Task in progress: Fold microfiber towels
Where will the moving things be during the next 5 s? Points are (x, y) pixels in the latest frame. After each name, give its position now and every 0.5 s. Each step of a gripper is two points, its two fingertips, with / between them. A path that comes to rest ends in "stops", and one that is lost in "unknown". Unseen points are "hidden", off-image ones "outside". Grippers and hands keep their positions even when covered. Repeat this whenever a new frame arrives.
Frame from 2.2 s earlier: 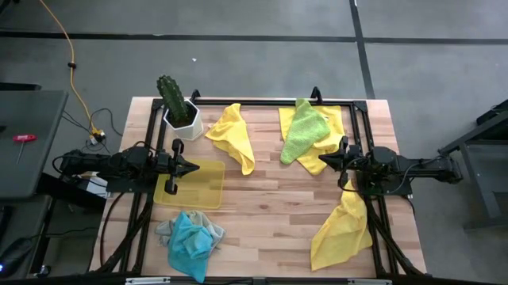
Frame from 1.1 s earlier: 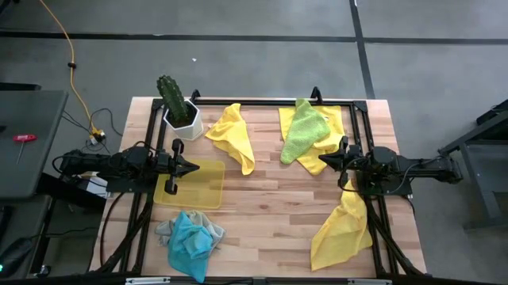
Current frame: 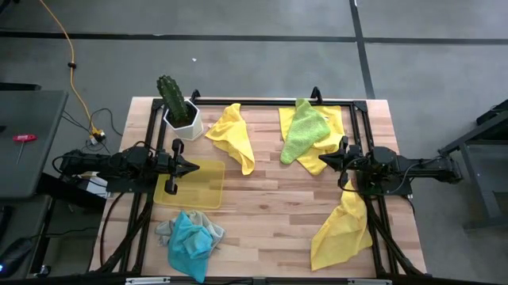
green microfiber towel: (304, 131) (304, 131) (304, 131) (304, 131) (304, 131) (304, 131) (304, 131) (304, 131) (304, 131) (289, 138) (273, 141)
yellow microfiber towel: (314, 136) (314, 136) (314, 136) (314, 136) (314, 136) (314, 136) (314, 136) (314, 136) (314, 137) (301, 149) (294, 156)
robot's left gripper: (200, 168)/(200, 169) (200, 168)/(200, 169) (200, 168)/(200, 169) (200, 168)/(200, 169) (197, 162)/(197, 162) (196, 143)/(196, 143) (211, 148)/(211, 149) (213, 148)/(213, 150) (213, 148)/(213, 150) (219, 147)/(219, 149) (237, 155)/(237, 157)
robot's right gripper: (318, 157)/(318, 157) (318, 157)/(318, 157) (339, 132)/(339, 132) (334, 132)/(334, 132) (313, 135)/(313, 135) (295, 144)/(296, 142) (286, 165)/(292, 159) (281, 165)/(287, 158) (287, 165)/(289, 163) (263, 157)/(263, 157) (257, 139)/(257, 139)

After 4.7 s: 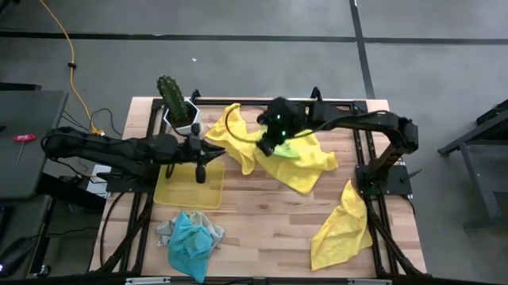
green microfiber towel: (282, 142) (267, 140) (252, 144) (256, 145) (254, 144) (255, 145) (254, 145) (255, 147) (259, 155) (261, 158) (263, 160)
robot's left gripper: (226, 150)/(227, 152) (244, 152)/(245, 154) (244, 147)/(244, 149) (237, 151)/(238, 154) (239, 153)/(242, 162) (240, 155)/(243, 164) (243, 154)/(247, 163) (247, 161)/(247, 162) (243, 164)/(243, 164) (246, 167)/(246, 167) (245, 155)/(245, 155)
robot's right gripper: (258, 145)/(258, 145) (248, 131)/(248, 131) (249, 128)/(249, 128) (255, 123)/(255, 123) (255, 123)/(255, 123) (255, 123)/(255, 123) (255, 123)/(255, 123) (255, 125)/(255, 125) (274, 134)/(274, 134) (281, 139)/(283, 137) (280, 175)/(282, 168)

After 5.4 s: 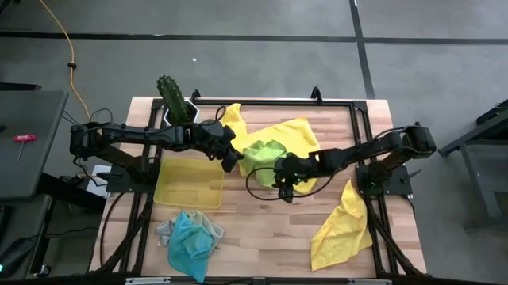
green microfiber towel: (264, 162) (264, 163) (264, 170) (262, 192) (260, 191) (259, 191) (259, 191) (258, 190) (259, 186) (268, 177) (271, 179)
yellow microfiber towel: (292, 154) (292, 154) (294, 150) (304, 134) stops
robot's left gripper: (244, 157)/(244, 157) (244, 162)/(244, 162) (242, 185)/(242, 185) (251, 180)/(251, 180) (250, 175)/(250, 175) (248, 175)/(248, 175) (248, 175)/(248, 175) (246, 176)/(246, 176) (247, 169)/(247, 169) (244, 160)/(244, 160) (242, 139)/(242, 139)
robot's right gripper: (273, 186)/(275, 178) (291, 181)/(293, 174) (304, 157)/(304, 156) (311, 133)/(311, 133) (287, 173)/(288, 173) (270, 218)/(270, 209) (261, 228)/(261, 219) (265, 225)/(265, 217) (267, 218)/(267, 218) (307, 185)/(307, 185) (326, 169)/(326, 168)

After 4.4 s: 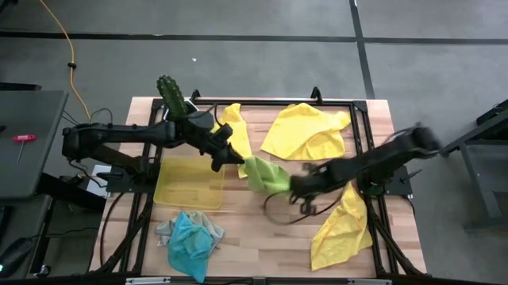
green microfiber towel: (268, 177) (270, 179) (273, 181) (277, 183) (280, 186) (283, 188) (285, 188) (285, 188) (286, 185) (287, 182) (285, 169)
robot's left gripper: (245, 162)/(245, 162) (239, 146)/(239, 146) (250, 149)/(250, 149) (254, 192)/(254, 192) (253, 198)/(253, 198) (259, 198)/(259, 198) (264, 200)/(264, 200) (265, 198)/(265, 198) (265, 199)/(265, 199) (260, 193)/(260, 193) (253, 150)/(253, 150)
robot's right gripper: (300, 192)/(300, 192) (325, 164)/(325, 164) (323, 192)/(323, 192) (312, 208)/(312, 208) (302, 205)/(304, 197) (288, 170)/(290, 162) (280, 172)/(279, 165) (276, 169)/(275, 162) (273, 170)/(273, 166) (281, 158)/(281, 158) (305, 146)/(305, 146)

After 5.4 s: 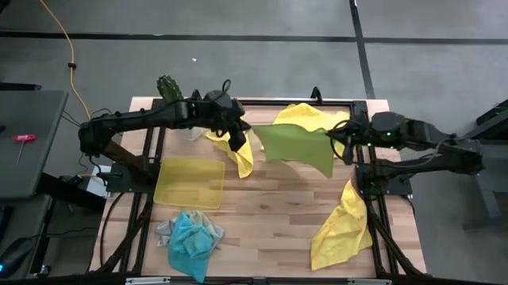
green microfiber towel: (295, 146) (294, 148) (290, 174) (288, 189) (288, 193) (288, 194) (288, 195) stops
robot's left gripper: (251, 126)/(251, 126) (253, 136)/(253, 136) (247, 193)/(247, 193) (248, 213)/(248, 213) (248, 213)/(248, 213) (248, 218)/(248, 218) stops
robot's right gripper: (327, 133)/(327, 133) (325, 149)/(325, 149) (320, 182)/(320, 182) (319, 204)/(319, 204) (320, 219)/(320, 218) (317, 223)/(317, 218) (313, 230)/(312, 224) (325, 243)/(322, 236) (314, 241)/(311, 235) (312, 242)/(310, 236) (312, 240)/(312, 239)

